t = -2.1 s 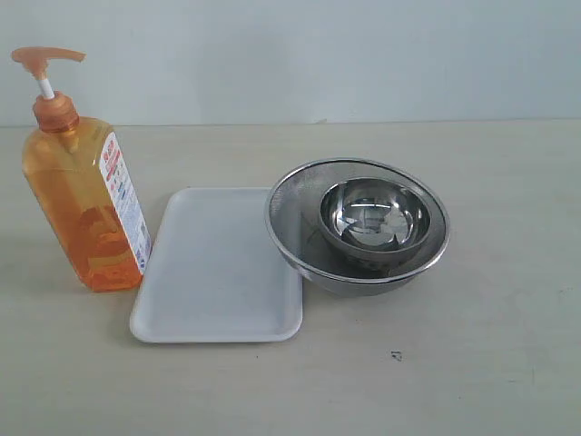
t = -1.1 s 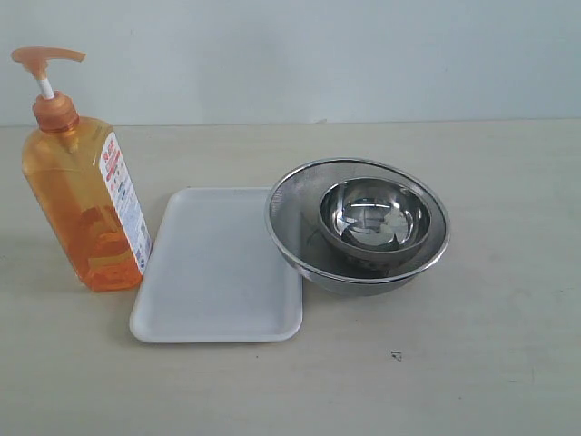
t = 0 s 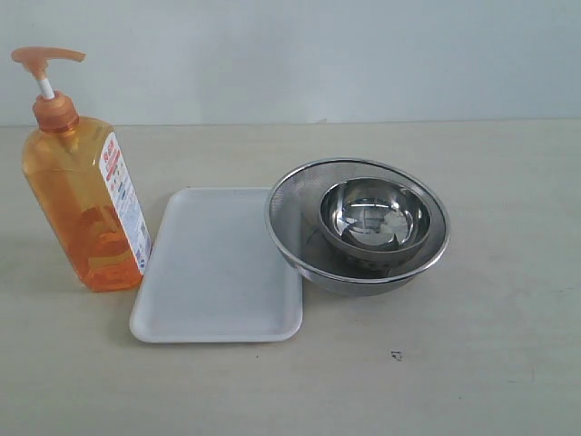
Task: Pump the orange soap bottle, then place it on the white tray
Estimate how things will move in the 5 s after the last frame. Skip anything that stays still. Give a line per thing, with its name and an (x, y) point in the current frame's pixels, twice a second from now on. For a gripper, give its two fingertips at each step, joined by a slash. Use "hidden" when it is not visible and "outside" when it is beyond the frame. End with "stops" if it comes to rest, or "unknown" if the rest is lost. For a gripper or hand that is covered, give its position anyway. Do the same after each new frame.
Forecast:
orange soap pump bottle: (85, 187) (85, 187) (85, 187) (85, 187) (85, 187) (85, 187) (85, 187) (85, 187) (90, 185) (95, 181) (93, 180)
robot's left gripper: outside outside outside outside (33, 193)/(38, 195) (15, 140)/(20, 141) outside/(4, 97) outside/(40, 120) (29, 106)/(89, 114) (49, 98)/(106, 109) (25, 78)/(86, 90)
robot's right gripper: outside outside outside outside outside (567, 263)/(567, 263) (460, 254)/(460, 254) (454, 228)/(454, 228) stops

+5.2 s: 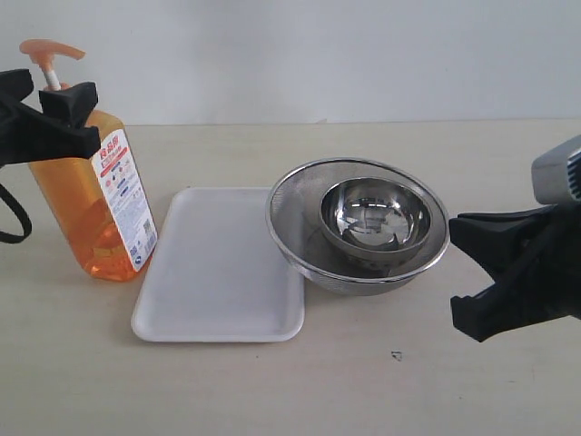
orange soap pump bottle: (93, 180) (91, 179) (83, 179) (69, 180) (129, 217) (288, 271) (432, 269) (492, 266) (527, 234) (527, 197) (518, 187)
robot's left gripper: (31, 82)/(92, 94) (56, 78)/(107, 87) (38, 78)/(73, 83) outside/(31, 52) (100, 52)/(138, 68) (348, 140)/(387, 172) (492, 137)/(534, 171) (554, 151)/outside outside outside (569, 72)/outside
robot's right gripper: (454, 226)/(454, 226) (454, 226)/(454, 226) (454, 226)/(454, 226) (453, 224)/(453, 224) (463, 219)/(463, 219) outside outside outside outside stops

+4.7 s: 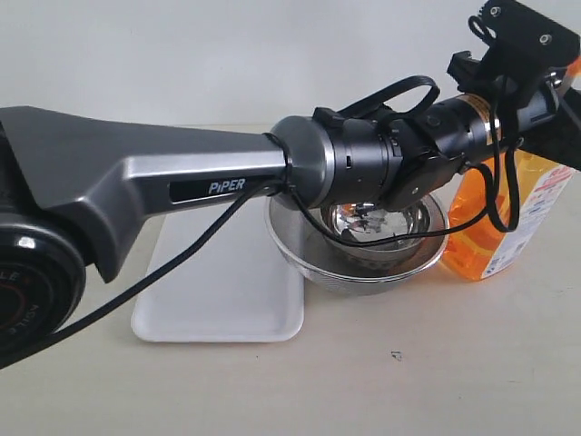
robot's left gripper: (574, 73)/outside (556, 56)/outside (541, 15)/outside outside (423, 82)/(426, 85) (377, 74)/(381, 76) (416, 114)/(419, 116) (432, 130)/(435, 131) (455, 135)/(457, 137) (472, 148)/(474, 150) (499, 166)/(501, 168)
robot's right gripper: outside outside outside outside outside outside outside (554, 189)/(554, 189) (575, 178)/(575, 178) (578, 148)/(578, 148) outside

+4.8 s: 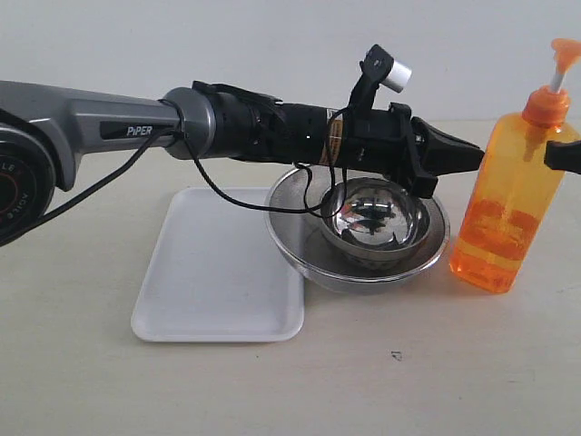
robot's left gripper: (483, 156)/(485, 158) (521, 186)/(523, 188) (533, 203)/(535, 206) (493, 153)/(495, 155) (381, 50)/(382, 52) (362, 65)/(364, 67) (397, 77)/(398, 78) (407, 75)/(409, 75) (435, 100)/(436, 102) (470, 111)/(472, 113) (467, 112)/(469, 114)
robot's right gripper: outside (574, 154)/(574, 154) (571, 154)/(571, 154) outside outside (563, 242)/outside (564, 229)/outside (500, 228)/outside (513, 212)/outside (503, 198)/outside (557, 189)/outside

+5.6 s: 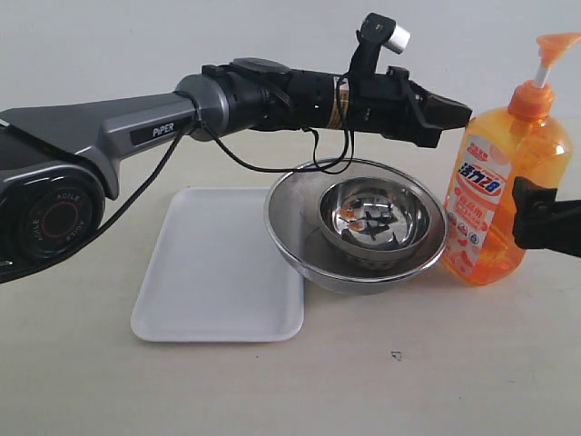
orange soap pump bottle: (507, 182) (511, 180) (514, 179) (516, 178) (514, 177) (512, 175) (507, 174) (501, 171) (497, 173) stops
robot's left gripper: (470, 113)/(472, 114) (473, 114)/(475, 115) (478, 116)/(480, 118) (481, 118)/(483, 120) (479, 117)/(481, 118) (475, 119)/(477, 121) (476, 42)/(478, 44) outside outside outside outside
robot's right gripper: (518, 185)/outside (487, 183)/outside (464, 161)/(561, 147) (471, 145)/(571, 134) (476, 143)/(565, 136) (482, 144)/(550, 140) (476, 154)/(543, 146) (467, 166)/(530, 143) (462, 187)/(515, 153) (461, 191)/(513, 156) (460, 192)/(512, 156)

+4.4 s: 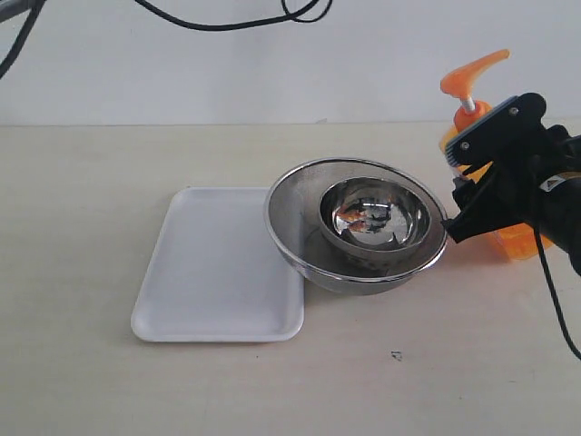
robot's left gripper: outside outside (402, 49)/(405, 53) (329, 70)/(331, 74) outside (475, 7)/(478, 10) (491, 18)/(494, 22) (493, 35)/(496, 38) (504, 52)/(507, 55) (492, 63)/(494, 66) (503, 61)/(506, 65)

